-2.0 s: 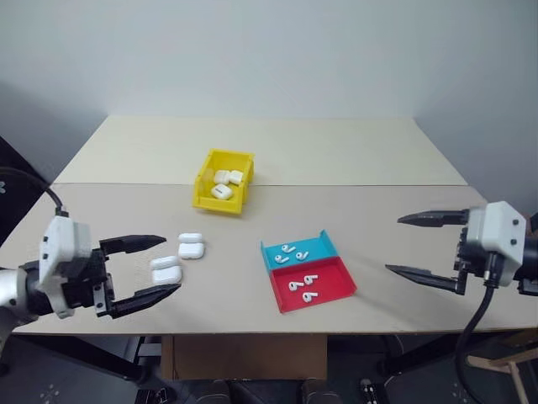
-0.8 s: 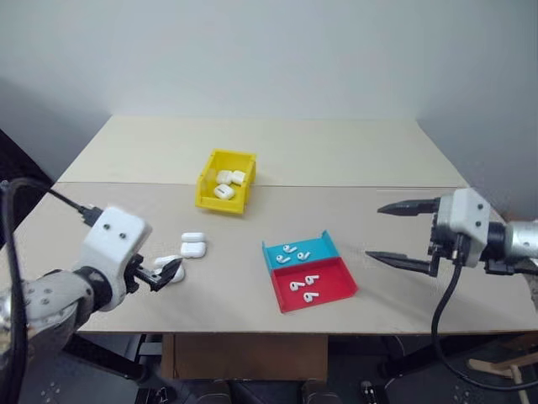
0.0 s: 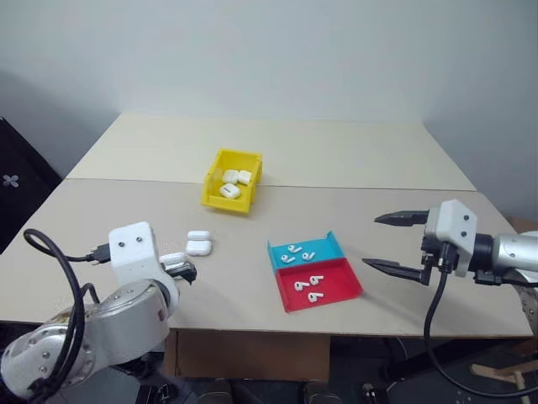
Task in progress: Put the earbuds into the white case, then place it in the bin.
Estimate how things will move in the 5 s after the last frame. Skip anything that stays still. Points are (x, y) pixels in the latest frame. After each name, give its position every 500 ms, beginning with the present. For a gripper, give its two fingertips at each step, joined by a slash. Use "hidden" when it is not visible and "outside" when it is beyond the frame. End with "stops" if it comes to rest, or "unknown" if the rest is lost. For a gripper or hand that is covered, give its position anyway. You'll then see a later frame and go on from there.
white charging case: (174, 267) (174, 267) (174, 267) (174, 267) (174, 267) (174, 267) (172, 267) hidden (201, 210) (222, 235) (237, 259)
left gripper: (155, 271)/(193, 269) (137, 264)/(174, 263) (150, 267)/(187, 262) (160, 270)/(195, 263) (158, 271)/(192, 265) (160, 273)/(194, 267) (154, 270)/(183, 267) (144, 251)/(171, 250) (187, 214)/(210, 224) (211, 230)/(235, 253) (230, 247)/(253, 282)
right gripper: (374, 221)/(361, 259) (371, 229)/(358, 268) (373, 233)/(360, 271) (373, 236)/(361, 274) (374, 242)/(360, 279) (375, 239)/(359, 276) (374, 240)/(359, 278) (374, 238)/(359, 277) (363, 234)/(353, 278) (348, 240)/(345, 285) (328, 253)/(334, 300)

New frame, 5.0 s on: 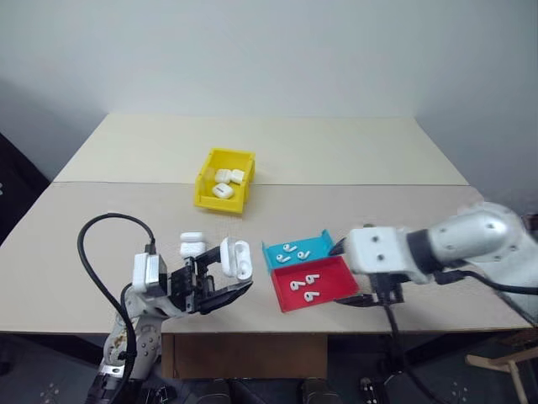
white charging case: (237, 259) (224, 279) (224, 285) (226, 287) (227, 288) (230, 281) (234, 268) (241, 244) (252, 229) (254, 232) (255, 233)
white earbud: (311, 296) (311, 296) (311, 296) hidden hidden hidden hidden (301, 196) (287, 170) (267, 201) (263, 210)
left gripper: (230, 247)/(253, 282) (219, 268)/(240, 302) (219, 273)/(238, 309) (220, 274)/(239, 310) (222, 276)/(241, 312) (224, 269)/(244, 304) (227, 258)/(248, 291) (234, 236)/(256, 267) (246, 224)/(268, 254) (248, 227)/(270, 259) (249, 228)/(271, 260)
right gripper: (328, 253)/(334, 300) (308, 271)/(314, 301) (307, 280)/(313, 305) (306, 285)/(311, 304) (306, 289)/(310, 302) (307, 274)/(309, 284) (309, 245)/(308, 256) (303, 188)/(298, 201) (292, 157)/(283, 174) (271, 190)/(263, 206) (266, 199)/(259, 216)

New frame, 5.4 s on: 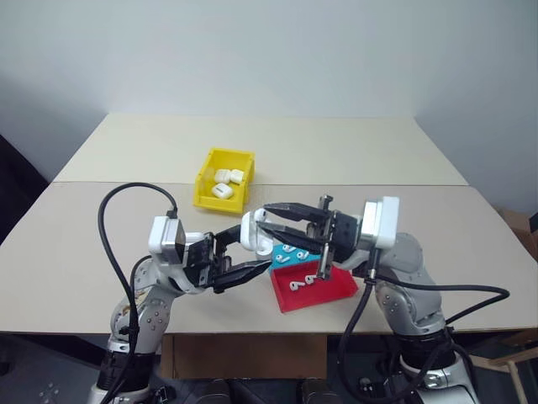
white charging case: (256, 235) (257, 239) (233, 272) (226, 283) (228, 283) (230, 282) (231, 282) (232, 282) stops
white earbud: (260, 217) (263, 228) (239, 262) (232, 273) (233, 273) (235, 272) (236, 272) stops
left gripper: (250, 229)/(272, 262) (250, 232)/(272, 265) (228, 260)/(245, 294) (221, 271)/(238, 306) (222, 270)/(241, 305) (224, 269)/(243, 305) (225, 269)/(244, 304) (226, 269)/(245, 303) stops
right gripper: (263, 206)/(256, 223) (268, 208)/(261, 235) (299, 212)/(296, 236) (302, 220)/(304, 241) (299, 223)/(303, 242) (295, 226)/(303, 243) (296, 235)/(303, 250) (295, 244)/(303, 258) (295, 246)/(301, 258) stops

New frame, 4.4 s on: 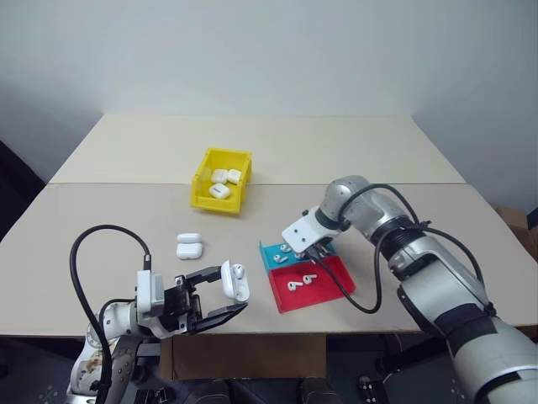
white charging case: (235, 282) (236, 282) (237, 282) (242, 271) (251, 246) (259, 242) (266, 237) (269, 235) (268, 235) (270, 233) (276, 226)
white earbud: (239, 272) (239, 272) (240, 272) (246, 261) (255, 237) (263, 232) (271, 228) (274, 226) (273, 226) (275, 224) (280, 217)
white earbud: (302, 255) (300, 254) (298, 254) (298, 224) (311, 164) (296, 193) (281, 222) (275, 237) (275, 241) (277, 240) (280, 237)
left gripper: (229, 270)/(248, 304) (230, 270)/(249, 303) (231, 269)/(249, 303) (236, 260)/(255, 293) (245, 237)/(265, 269) (252, 233)/(272, 264) (260, 229)/(279, 260) (263, 227)/(282, 258) (263, 227)/(281, 258) (265, 226)/(282, 256) (271, 218)/(288, 248)
right gripper: (295, 248)/(301, 258) (295, 250)/(299, 258) (294, 251)/(298, 258) (296, 218)/(297, 228) (311, 158)/(306, 171) (296, 186)/(291, 200) (282, 214)/(276, 228) (277, 228)/(270, 242) (277, 231)/(269, 248) (282, 218)/(276, 237) (286, 201)/(283, 208)

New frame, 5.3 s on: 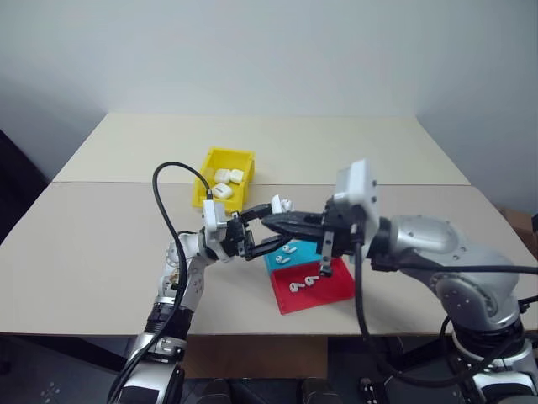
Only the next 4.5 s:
white charging case: (282, 214) (282, 216) (281, 216) (280, 217) (268, 188) (244, 141) (232, 153) hidden (230, 198) (231, 199)
left gripper: (277, 207)/(293, 236) (276, 209)/(291, 237) (275, 210)/(290, 238) (273, 210)/(288, 239) (259, 181)/(279, 204) (231, 140)/(258, 151) (215, 164)/(242, 170) (221, 166)/(253, 171) (224, 176)/(251, 192) (195, 222)/(213, 252)
right gripper: (263, 219)/(261, 222) (259, 231)/(257, 234) (261, 230)/(261, 233) (265, 226)/(263, 230) (292, 190)/(291, 194) (316, 163)/(314, 166) (310, 180)/(309, 183) (315, 199)/(314, 203) (346, 235)/(345, 239) (389, 260)/(388, 263)

